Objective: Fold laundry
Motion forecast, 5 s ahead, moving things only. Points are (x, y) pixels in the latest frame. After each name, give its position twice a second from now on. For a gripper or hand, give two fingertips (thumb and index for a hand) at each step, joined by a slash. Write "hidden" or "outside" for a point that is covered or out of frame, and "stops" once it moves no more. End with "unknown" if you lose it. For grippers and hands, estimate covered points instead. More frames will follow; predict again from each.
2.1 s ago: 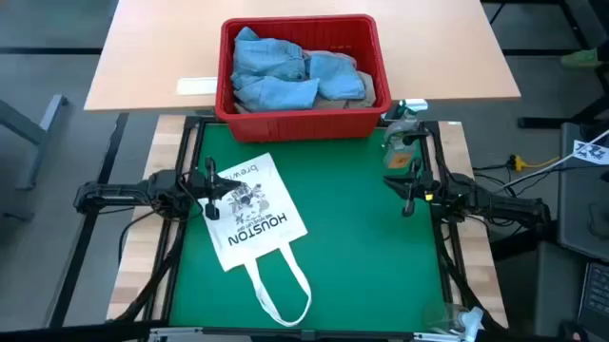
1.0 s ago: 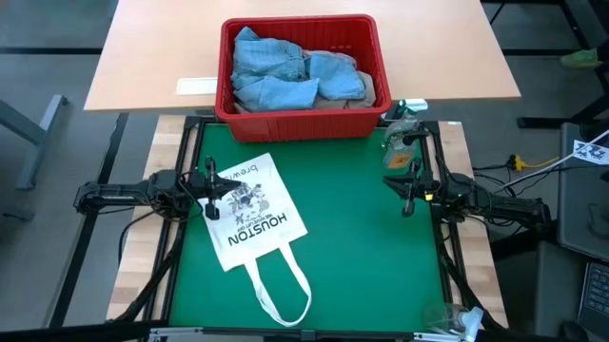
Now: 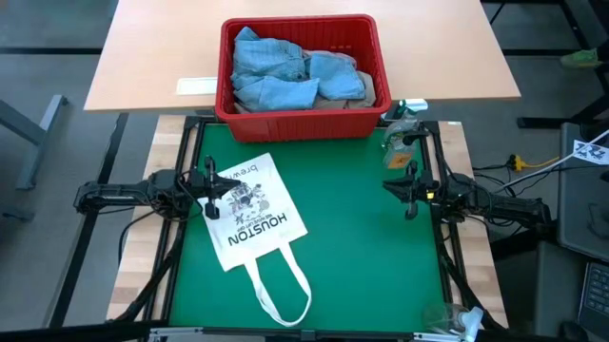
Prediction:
human hand: outside outside outside outside outside outside outside (271, 300)/(255, 284) (291, 282)/(275, 268) (295, 276)/(280, 264) (296, 274)/(281, 263)
robot's left gripper: (241, 183)/(241, 183) (239, 171)/(239, 172) (235, 162)/(236, 166) (227, 152)/(230, 160) (226, 130)/(232, 137) (233, 89)/(241, 94) (265, 56)/(272, 60) (299, 53)/(305, 56) (310, 60)/(315, 63) (307, 66)/(313, 68) (310, 73)/(315, 75)

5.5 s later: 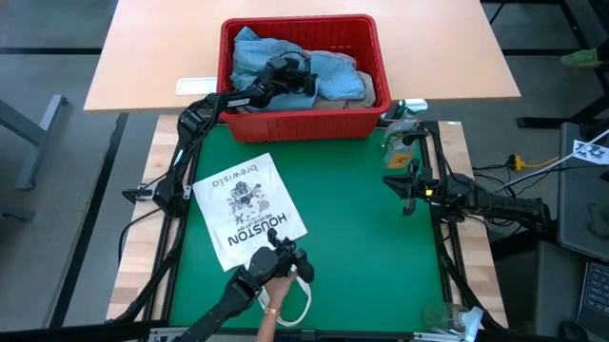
light blue jeans: (290, 74) (290, 74) (285, 71) (297, 78) (311, 99) (316, 115) (315, 124) (315, 124) (314, 123) (317, 124) (322, 127)
human hand: (297, 272)/(283, 262) (294, 269)/(283, 259) (297, 272)/(285, 265) (303, 315)/(293, 307) outside outside outside outside outside outside outside
robot's left gripper: (314, 73)/(318, 75) (317, 70)/(317, 70) (318, 45)/(318, 45) (334, 50)/(334, 50) (353, 81)/(353, 82) (362, 148)/(362, 148) (372, 176)/(371, 176) (378, 187)/(378, 187) (380, 187)/(379, 188) (380, 166)/(373, 171) (360, 131)/(351, 136)
robot's right gripper: (383, 180)/(384, 178) (383, 180)/(384, 178) (384, 177)/(385, 175) (393, 165)/(394, 163) (395, 164)/(396, 161) (405, 158)/(405, 155) (409, 160)/(411, 147) (393, 175)/(394, 160) (384, 184)/(383, 177) (391, 183)/(391, 182) (391, 186)/(391, 186)

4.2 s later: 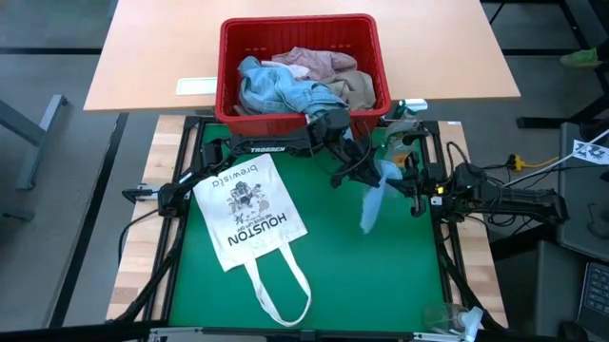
light blue jeans: (314, 123) (319, 125) (324, 128) stops
human hand: outside outside outside outside outside outside outside (280, 325)/(267, 310) (277, 324)/(265, 308) (274, 325)/(263, 311) (274, 330)/(267, 323)
robot's left gripper: (382, 185)/(378, 188) (372, 151)/(364, 156) (355, 117)/(346, 123) (338, 80)/(335, 83) (339, 88)/(338, 88) (343, 70)/(343, 70) (323, 61)/(323, 62) (318, 92)/(319, 98) (314, 98)/(317, 111) (309, 95)/(313, 106) (314, 100)/(314, 101)

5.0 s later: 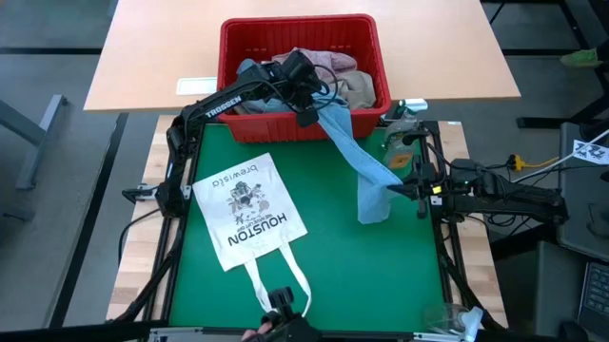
light blue jeans: (324, 130) (315, 127) (299, 119) (284, 110) (265, 99) (260, 112) (264, 132) (268, 141) (270, 143) (271, 147) (272, 152)
robot's left gripper: (314, 100)/(314, 101) (314, 95)/(314, 95) (294, 77)/(294, 77) (251, 52)/(251, 52) (206, 35)/(206, 35) (198, 34)/(198, 34) (213, 57)/(214, 58) (235, 63)/(235, 63) stops
robot's right gripper: (386, 187)/(386, 187) (372, 181)/(372, 180) (345, 168)/(345, 168) (320, 165)/(320, 164) (327, 166)/(327, 165) (318, 166)/(320, 159) (309, 161)/(313, 148) (288, 165)/(290, 151) (266, 165)/(268, 152) (272, 160)/(272, 158) (291, 177)/(291, 176)

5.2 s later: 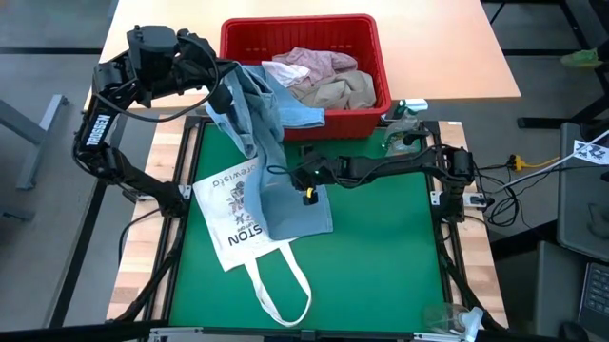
light blue jeans: (272, 153) (272, 153) (272, 153) (272, 153) (273, 153) (274, 154) (280, 156) (285, 158) stops
robot's left gripper: (237, 63)/(237, 63) (236, 65)/(236, 66) (235, 71)/(235, 72) (237, 75)/(238, 75) (238, 75)/(238, 75) (241, 81)/(241, 81) (240, 80)/(245, 90) (245, 140)/(247, 148) (251, 181)/(253, 185) (258, 189)/(259, 192) (268, 178)/(270, 181)
robot's right gripper: (288, 176)/(288, 173) (292, 161)/(293, 148) (282, 133)/(286, 119) (274, 113)/(282, 99) (269, 101)/(279, 86) (274, 97)/(275, 94) (310, 120)/(310, 119) (336, 149)/(336, 148) (340, 149)/(340, 148) stops

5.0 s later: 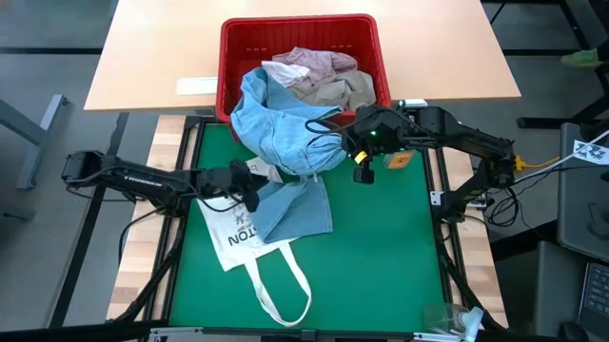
light blue jeans: (285, 158) (285, 158) (285, 158) (285, 159) (282, 159) (273, 156) (269, 159) (282, 167) (298, 172) (307, 185) (311, 192)
robot's left gripper: (268, 178)/(270, 181) (268, 166)/(275, 174) (276, 156)/(283, 166) (281, 159)/(284, 165) (276, 162)/(276, 162) (235, 148)/(235, 148) (224, 149)/(224, 149) (259, 196)/(259, 196) (291, 225)/(291, 225) (307, 252)/(307, 252) (305, 266)/(305, 267)
robot's right gripper: (341, 151)/(341, 150) (341, 152)/(341, 150) (341, 152)/(341, 150) (341, 152)/(341, 150) (337, 144)/(338, 142) (307, 125)/(308, 123) (289, 127)/(289, 125) (343, 150)/(343, 149) (369, 163)/(369, 161) (381, 193)/(380, 192) (389, 200)/(389, 198)

